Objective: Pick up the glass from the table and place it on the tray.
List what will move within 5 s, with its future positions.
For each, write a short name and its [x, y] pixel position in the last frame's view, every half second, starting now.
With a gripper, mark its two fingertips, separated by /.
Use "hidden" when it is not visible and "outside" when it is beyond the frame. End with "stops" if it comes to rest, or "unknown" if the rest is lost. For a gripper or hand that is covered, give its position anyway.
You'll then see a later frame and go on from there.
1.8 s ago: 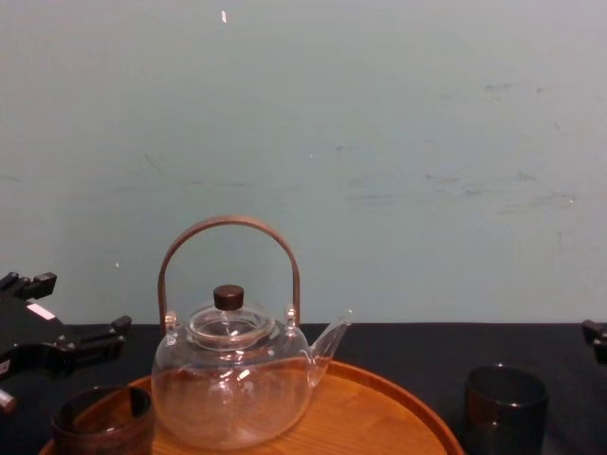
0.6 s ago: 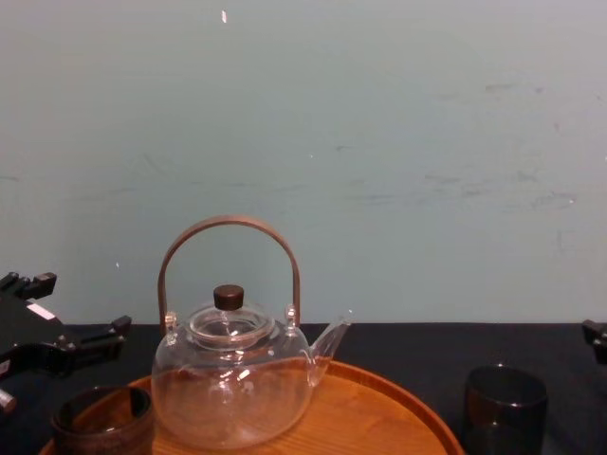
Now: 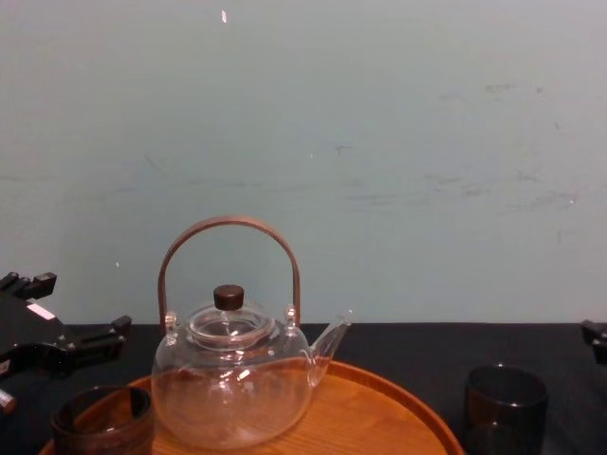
right gripper: [585, 330]/[605, 292] [591, 344]/[605, 306] outside outside outside outside outside outside outside outside outside

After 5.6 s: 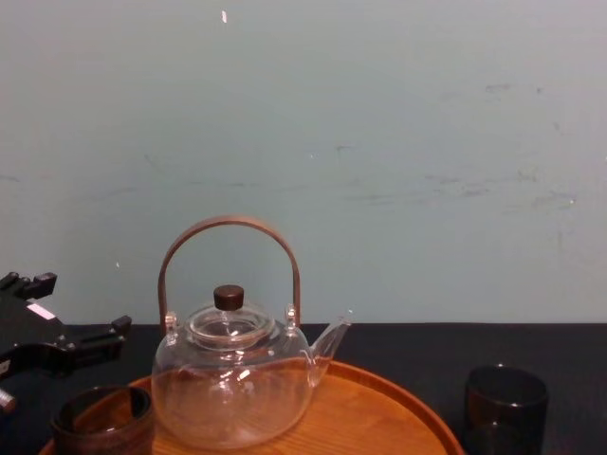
brown tinted glass: hidden hidden hidden hidden hidden [439, 403] [388, 407] [358, 428] [353, 446] [348, 450] [347, 451]
right gripper: outside outside outside outside outside [412, 415]/[449, 358] [359, 423]/[399, 364] [324, 449]/[367, 385] [318, 453]/[360, 424] [313, 453]/[357, 441] [315, 453]/[358, 446]

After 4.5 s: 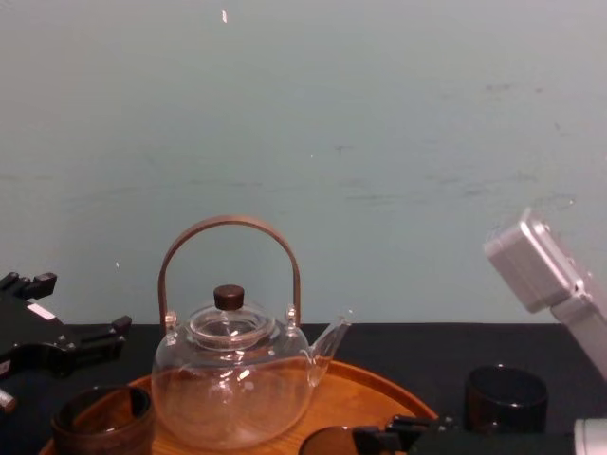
right gripper: [313, 453]/[357, 441] [315, 453]/[358, 446] [315, 453]/[359, 447] [321, 453]/[367, 443] [352, 453]/[397, 442] [433, 453]/[478, 431] [517, 450]/[564, 410] [551, 440]/[603, 400] [532, 439]/[587, 405] [503, 432]/[560, 399] [483, 426]/[536, 392]

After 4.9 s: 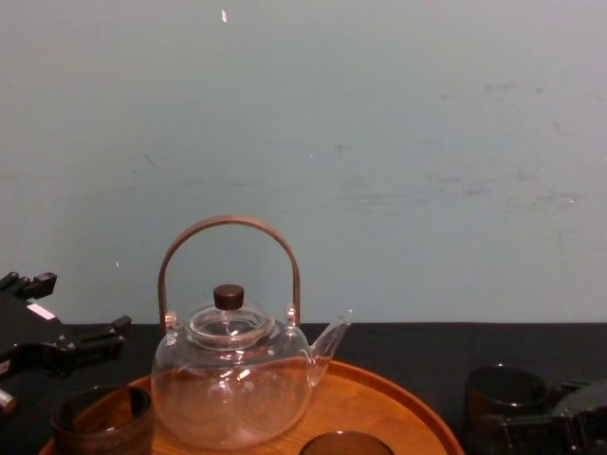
dark smoky glass: [505, 416] [505, 416] [505, 416] [505, 416] [506, 391] [465, 360] [417, 339] [386, 364] [391, 384] [390, 391] [388, 400]
right gripper: [485, 428]/[539, 393] [476, 421]/[528, 389] [467, 415]/[516, 384] [466, 413]/[515, 383] [469, 386]/[517, 356] [429, 357]/[476, 324] [381, 340]/[426, 303] [351, 365]/[395, 326] [357, 386]/[398, 346] [356, 392]/[396, 352] [354, 395]/[398, 353]

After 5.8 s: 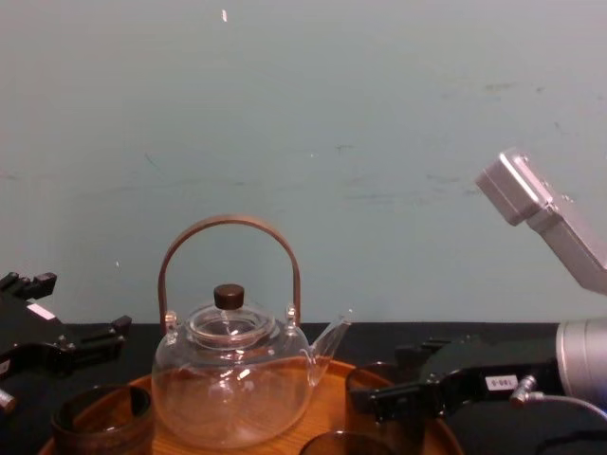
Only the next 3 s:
right gripper: [352, 400]/[399, 356] [352, 400]/[399, 356] [384, 395]/[427, 350] [448, 383]/[487, 338] [508, 346]/[559, 308] [542, 331]/[602, 301] [550, 342]/[605, 311]

